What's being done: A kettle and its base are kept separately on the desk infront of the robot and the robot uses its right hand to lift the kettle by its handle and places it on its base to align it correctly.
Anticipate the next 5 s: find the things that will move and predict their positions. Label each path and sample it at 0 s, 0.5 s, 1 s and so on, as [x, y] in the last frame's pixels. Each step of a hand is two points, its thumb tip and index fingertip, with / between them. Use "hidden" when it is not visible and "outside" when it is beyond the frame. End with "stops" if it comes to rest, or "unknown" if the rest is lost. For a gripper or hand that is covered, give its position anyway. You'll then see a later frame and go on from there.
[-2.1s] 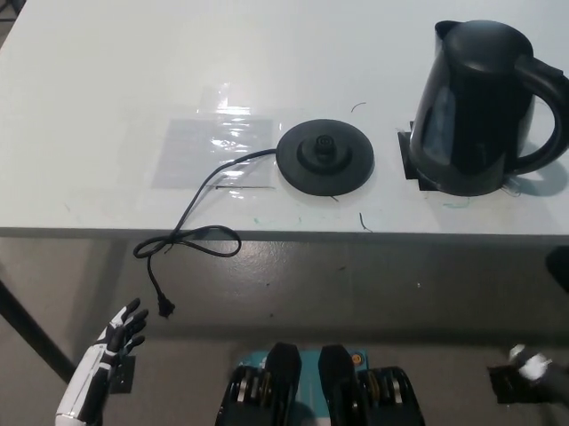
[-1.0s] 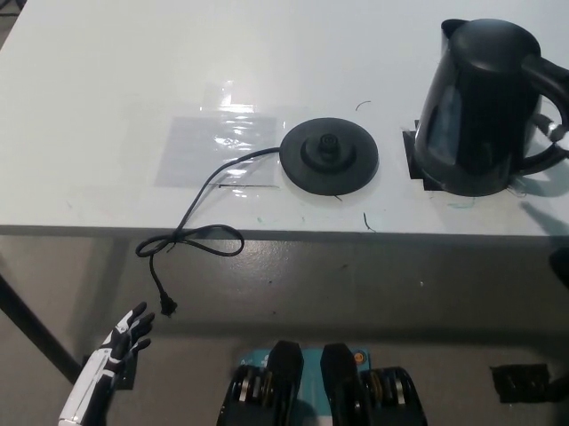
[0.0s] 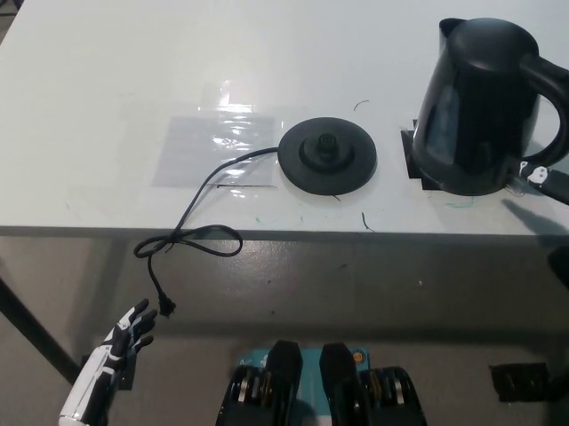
black electric kettle: [482, 110] [489, 109] [501, 108] [505, 108] [493, 76] [461, 37] [406, 47] [360, 64] [346, 74] [340, 78] [339, 83]
left robot hand: [129, 331]/[147, 301] [129, 329]/[148, 299] [128, 326]/[148, 296] [125, 326]/[145, 296] [125, 323]/[146, 291] [128, 325]/[149, 294] [131, 326]/[151, 296] [132, 327]/[152, 297] [134, 328]/[154, 297] [134, 326]/[155, 295] [134, 324]/[155, 292]
right robot hand: [507, 161]/[567, 93] [528, 132]/[567, 75] [560, 92]/[567, 53] [567, 89]/[567, 57] [567, 64]/[567, 31] [538, 18]/[547, 0] [467, 20]/[485, 0] [410, 36]/[429, 0] [394, 45]/[420, 3] [390, 52]/[412, 13] [390, 59]/[408, 21]

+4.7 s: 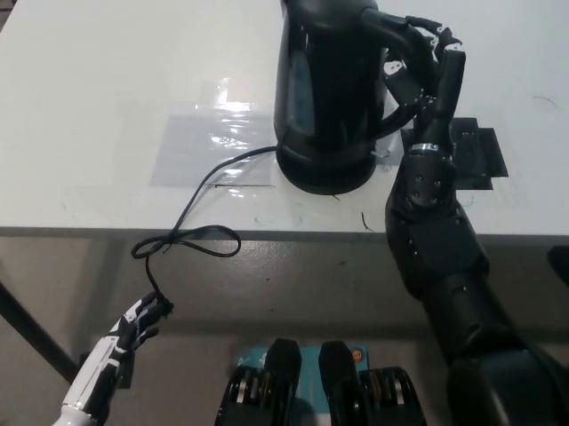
black electric kettle: [338, 79] [340, 86] [350, 90] [359, 91] [348, 94] [329, 97] [323, 97] [326, 99] [329, 99] [331, 100] [334, 101]
right robot hand: [389, 53]/[406, 20] [390, 63]/[409, 21] [404, 67]/[422, 27] [421, 70]/[440, 34] [411, 77]/[427, 40] [383, 77]/[390, 43] [375, 71]/[406, 10] [376, 73]/[418, 13] [377, 77]/[419, 20] [387, 66]/[439, 14] [431, 60]/[504, 0]

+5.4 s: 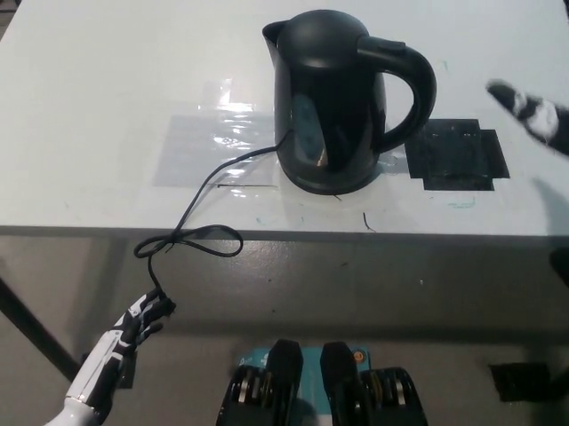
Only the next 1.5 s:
right robot hand: [488, 85]/[567, 0] [535, 330]/[567, 275] [485, 370]/[546, 289] [468, 382]/[528, 297]

